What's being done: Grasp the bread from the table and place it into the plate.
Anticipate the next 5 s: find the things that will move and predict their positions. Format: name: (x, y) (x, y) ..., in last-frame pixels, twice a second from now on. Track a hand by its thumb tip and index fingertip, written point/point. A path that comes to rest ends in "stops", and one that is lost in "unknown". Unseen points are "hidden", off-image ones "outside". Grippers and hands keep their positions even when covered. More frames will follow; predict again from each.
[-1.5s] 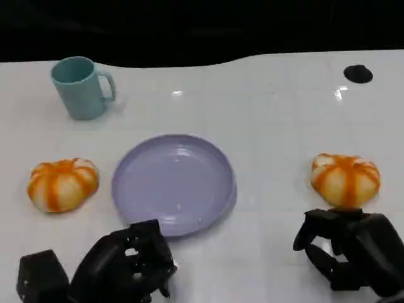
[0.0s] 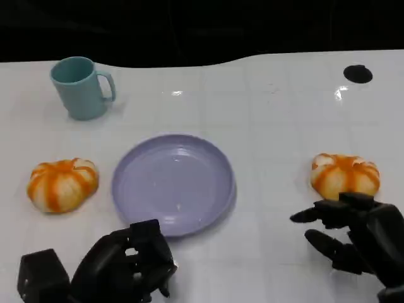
orange striped bread bun: (345, 180) (345, 180) (345, 180) (345, 180) (345, 180) (341, 178) (321, 169) (274, 159) (222, 159) (192, 168) (168, 185)
right black robot hand: (306, 234)/(291, 218) (315, 226)/(300, 194) (325, 219)/(310, 169) (332, 212)/(318, 150) (333, 209)/(320, 155) (329, 204)/(316, 161) (307, 199)/(297, 164) (263, 190)/(251, 158) (215, 190)/(199, 157) (189, 199)/(165, 158) (177, 202)/(154, 148)

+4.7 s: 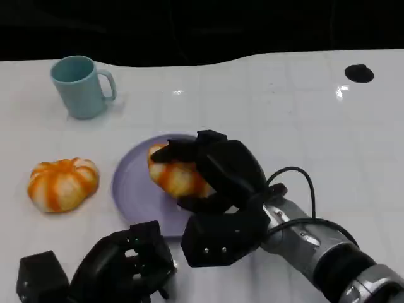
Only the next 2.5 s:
orange striped bread bun: (181, 171) (160, 194) stops
right black robot hand: (178, 202)/(152, 158) (177, 203)/(155, 142) (212, 208)/(193, 145) (267, 209)/(248, 168) (297, 225)/(282, 225) (305, 244)/(291, 244)

